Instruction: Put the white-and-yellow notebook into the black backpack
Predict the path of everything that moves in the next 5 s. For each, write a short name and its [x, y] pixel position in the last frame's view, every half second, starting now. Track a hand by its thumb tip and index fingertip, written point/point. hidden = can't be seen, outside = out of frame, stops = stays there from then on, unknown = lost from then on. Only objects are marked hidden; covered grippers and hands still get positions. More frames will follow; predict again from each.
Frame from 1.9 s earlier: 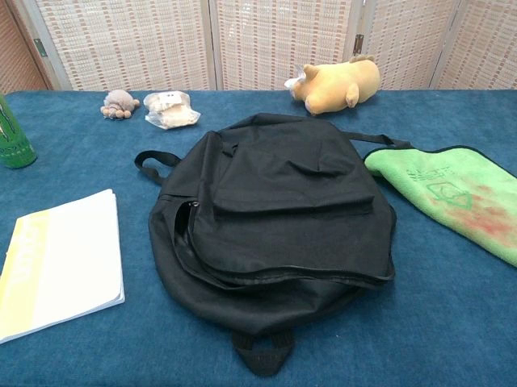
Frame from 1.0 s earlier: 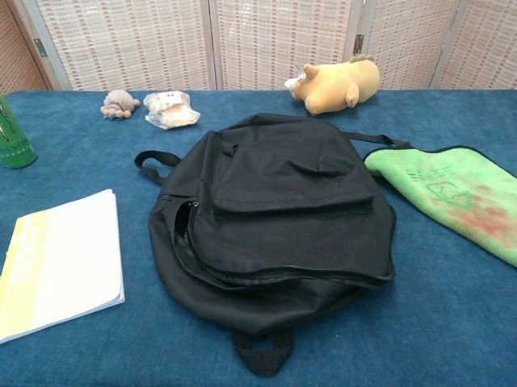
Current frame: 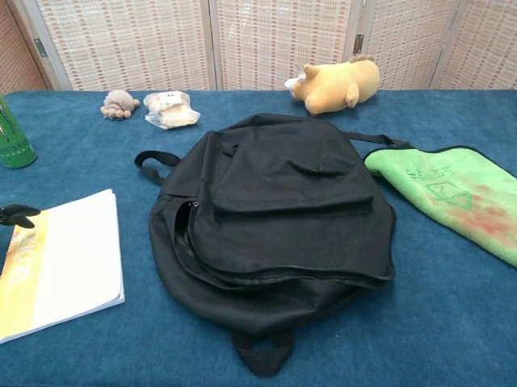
white-and-yellow notebook: [63, 262] [67, 260] [72, 256] [85, 251] [105, 241] [128, 223] [140, 211] [140, 208] [127, 199] [77, 177] [48, 153]
left hand: [5, 285]/[35, 227] [18, 285]/[47, 229] [27, 278]/[55, 216] [41, 272]/[59, 217] [63, 261]/[73, 214] [90, 238]/[97, 205] [103, 217]/[111, 205] [102, 213]/[105, 213] [77, 192]/[79, 192] [27, 152]/[26, 148] [2, 116]/[1, 112]

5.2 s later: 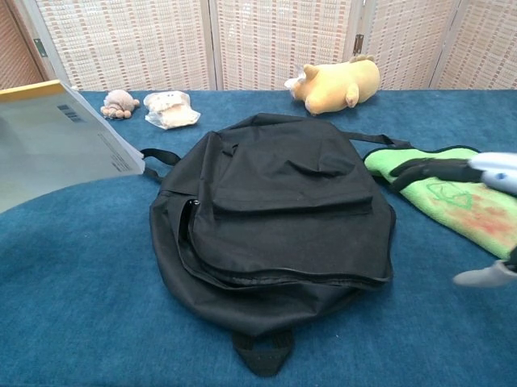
white-and-yellow notebook: [44, 143] [41, 133] [45, 135] [52, 136] [78, 136] [132, 130] [208, 137] [239, 145] [237, 151] [242, 176] [265, 200]
black backpack: [272, 226] [272, 226] [271, 225] [270, 224] [269, 220] [264, 197] [256, 179] [250, 172] [246, 171] [243, 169] [243, 167]
left hand: [0, 105]/[0, 101] [0, 94]/[0, 89] [0, 95]/[0, 90] [0, 96]/[0, 91] [9, 90]/[11, 85] [69, 83]/[74, 80] [172, 97]/[177, 94] [223, 112]/[228, 107] [233, 122]/[237, 117] [249, 159]/[249, 152] [286, 228]/[269, 217]
right hand: [454, 280]/[393, 189] [352, 290]/[305, 227] [360, 262]/[317, 206] [339, 227]/[311, 206] [306, 144]/[293, 130] [279, 76]/[270, 64] [254, 39]/[247, 34] [242, 32]/[235, 28] [238, 34]/[231, 29] [239, 32]/[232, 28] [242, 28]/[235, 24]

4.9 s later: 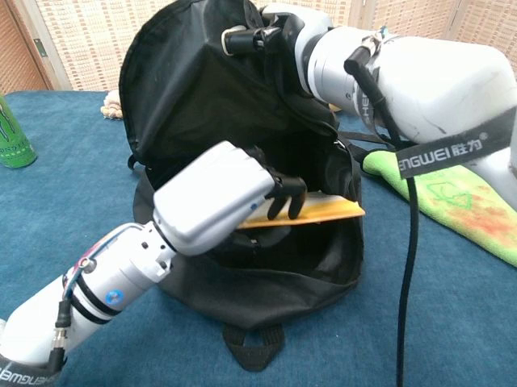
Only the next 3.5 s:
white-and-yellow notebook: [267, 202] [260, 192] [242, 173] [228, 174] [230, 183] [230, 183] [230, 183] hidden
black backpack: [243, 167] [245, 167] [242, 166] [236, 167] [239, 174] [240, 196] [243, 220] [245, 219]
left hand: [288, 229]/[271, 218] [279, 223]/[262, 214] [257, 198]/[241, 193] [240, 211]/[241, 181] [211, 230]/[228, 176] [126, 209]/[130, 172] [54, 199]/[57, 161] outside
right hand: [242, 27]/[234, 24] [246, 28]/[238, 24] [238, 36]/[231, 31] [245, 37]/[238, 33] [251, 46]/[244, 40] [243, 86]/[239, 51] [293, 124]/[281, 61] [393, 113]/[367, 68]

